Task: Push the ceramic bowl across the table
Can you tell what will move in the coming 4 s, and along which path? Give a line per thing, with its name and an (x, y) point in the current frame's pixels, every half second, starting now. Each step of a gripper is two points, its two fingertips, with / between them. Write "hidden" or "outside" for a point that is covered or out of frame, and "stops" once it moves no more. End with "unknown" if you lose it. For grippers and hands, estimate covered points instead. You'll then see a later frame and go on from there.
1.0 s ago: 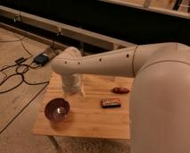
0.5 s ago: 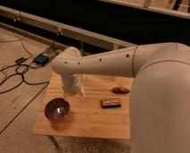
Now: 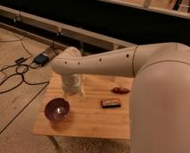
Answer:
purple ceramic bowl: (57, 110) (57, 110) (57, 110) (57, 110) (56, 111) (48, 113) (34, 118) (26, 127) (21, 135)
robot's right gripper: (67, 101)/(85, 99) (67, 101)/(86, 99) (71, 101)/(88, 98) (73, 103)/(89, 99) (72, 107)/(87, 102) (62, 112)/(78, 106) (49, 117)/(66, 111) (34, 118)/(52, 112) (35, 114)/(52, 109)

